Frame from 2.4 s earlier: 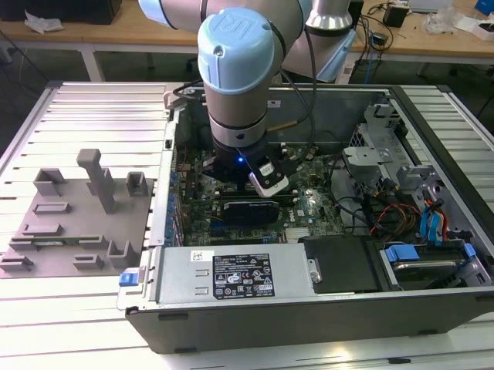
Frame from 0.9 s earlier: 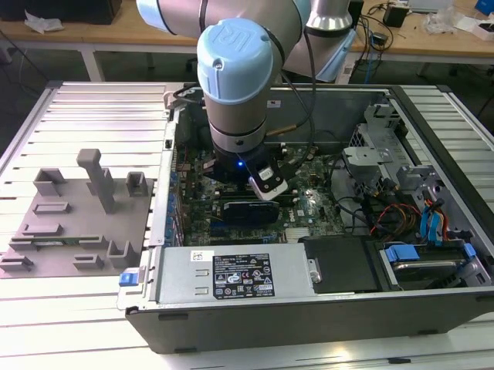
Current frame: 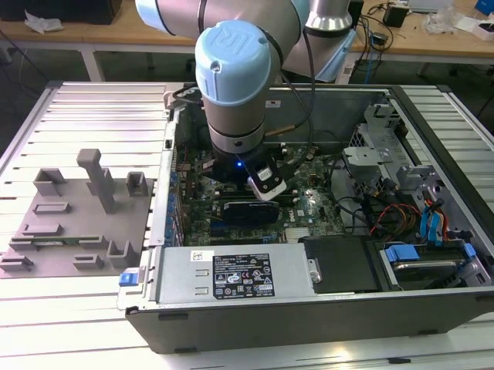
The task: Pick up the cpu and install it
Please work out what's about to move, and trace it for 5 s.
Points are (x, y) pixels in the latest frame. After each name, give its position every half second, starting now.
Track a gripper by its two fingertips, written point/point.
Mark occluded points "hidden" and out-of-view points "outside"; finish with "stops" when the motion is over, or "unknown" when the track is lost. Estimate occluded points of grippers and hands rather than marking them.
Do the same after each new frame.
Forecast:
gripper: (240, 187)/(240, 187) (238, 186)/(238, 186) (238, 185)/(238, 185) (238, 186)/(238, 186) (238, 183)/(238, 183) (239, 177)/(238, 177) (239, 170)/(239, 170) (240, 167)/(240, 167) (249, 168)/(248, 168) (262, 168)/(262, 168) (267, 162)/(267, 162)

